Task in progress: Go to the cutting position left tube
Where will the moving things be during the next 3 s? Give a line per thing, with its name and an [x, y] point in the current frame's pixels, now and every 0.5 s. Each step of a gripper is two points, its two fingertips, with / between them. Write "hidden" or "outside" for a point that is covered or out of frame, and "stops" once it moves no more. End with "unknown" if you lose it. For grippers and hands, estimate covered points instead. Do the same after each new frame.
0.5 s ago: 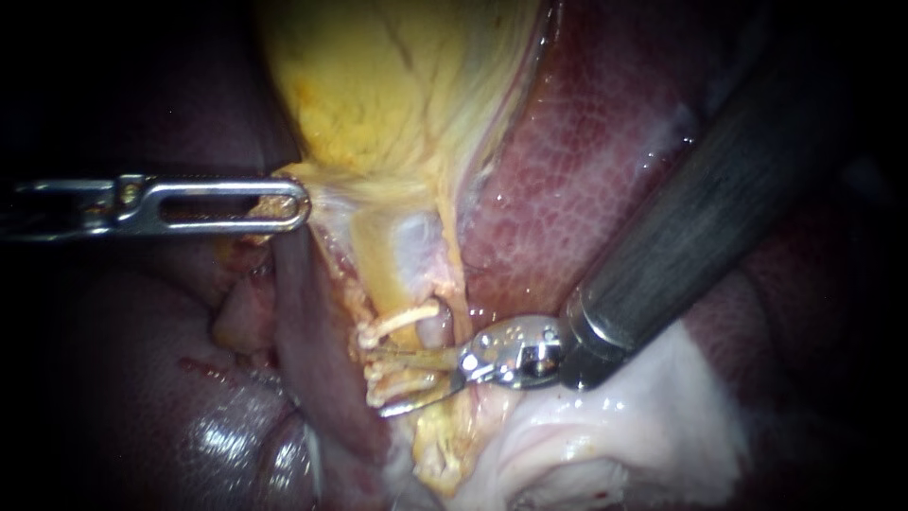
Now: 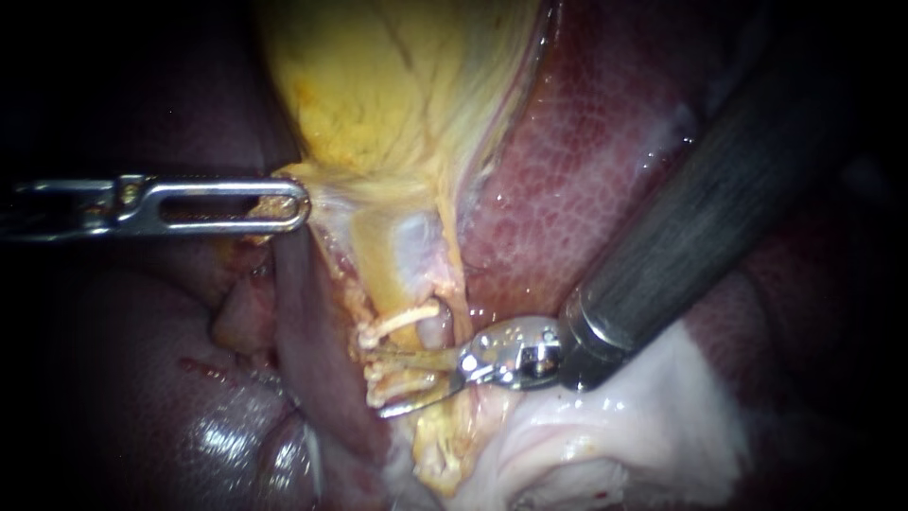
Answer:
yellowish tube with white clips: [402, 341] [400, 341] [399, 340] [395, 340] [390, 342] [384, 343] [380, 343]
right gripper: [379, 353]/[379, 414] [411, 343]/[419, 405] [417, 333]/[420, 393] [403, 334]/[399, 391] [387, 342]/[380, 397] [367, 352]/[357, 401] [349, 361]/[335, 403]

